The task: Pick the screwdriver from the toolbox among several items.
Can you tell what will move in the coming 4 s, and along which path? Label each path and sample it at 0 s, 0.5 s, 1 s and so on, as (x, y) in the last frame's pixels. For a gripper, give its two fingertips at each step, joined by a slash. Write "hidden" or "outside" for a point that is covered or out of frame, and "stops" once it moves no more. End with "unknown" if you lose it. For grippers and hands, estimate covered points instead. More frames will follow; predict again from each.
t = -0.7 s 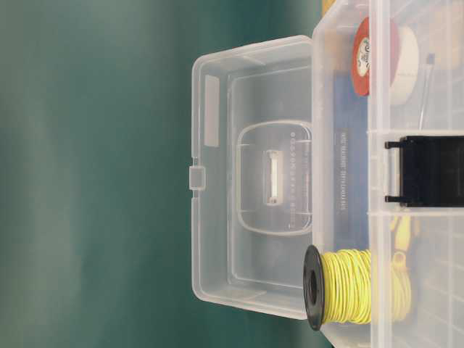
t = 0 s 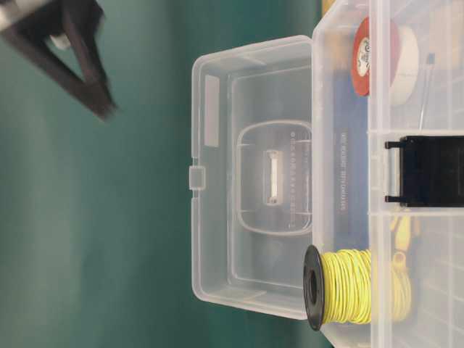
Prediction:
yellow-handled screwdriver: (413, 167) (413, 167) (413, 168) (384, 164) (367, 160) (372, 158) hidden hidden hidden
black robot gripper: (106, 120)/(115, 109) (286, 195)/(279, 173) (392, 221)/(377, 201) (392, 207)/(379, 194) (378, 208)/(368, 191) (380, 222)/(372, 196) outside outside (223, 122)/(231, 111)

